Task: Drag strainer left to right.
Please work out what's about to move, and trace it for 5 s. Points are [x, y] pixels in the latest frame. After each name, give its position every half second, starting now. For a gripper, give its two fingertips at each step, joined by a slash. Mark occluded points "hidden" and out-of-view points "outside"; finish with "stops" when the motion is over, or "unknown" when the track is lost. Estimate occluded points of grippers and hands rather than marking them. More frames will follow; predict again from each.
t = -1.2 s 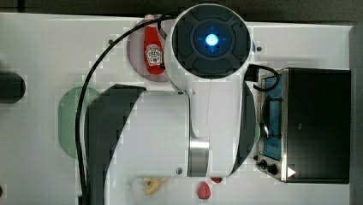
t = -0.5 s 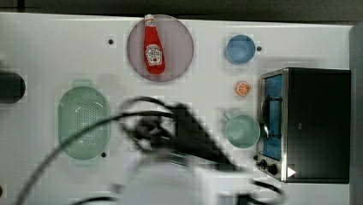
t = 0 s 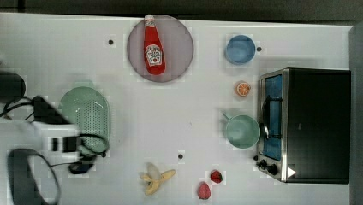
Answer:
green oval strainer: [85, 122] [85, 122] [85, 122] [85, 122] [85, 122] [90, 122] [112, 121] [135, 121] [158, 121] [180, 121] [187, 121]
gripper: [87, 157]/[61, 133] [56, 163]/[44, 136] [68, 146]/[66, 120] [95, 147]/[95, 124] [97, 139]/[97, 116] [109, 136]/[110, 112] [134, 138]/[136, 115] [154, 135]/[154, 112] [182, 135]/[182, 113] [194, 134]/[195, 111] [201, 134]/[202, 112]

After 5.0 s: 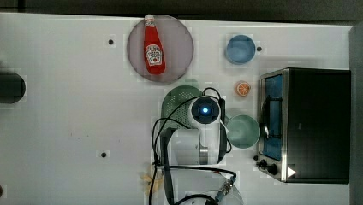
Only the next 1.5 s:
gripper: [200, 134]/[201, 111] [203, 135]/[200, 112] [193, 134]/[182, 103] [206, 174]/[181, 136]

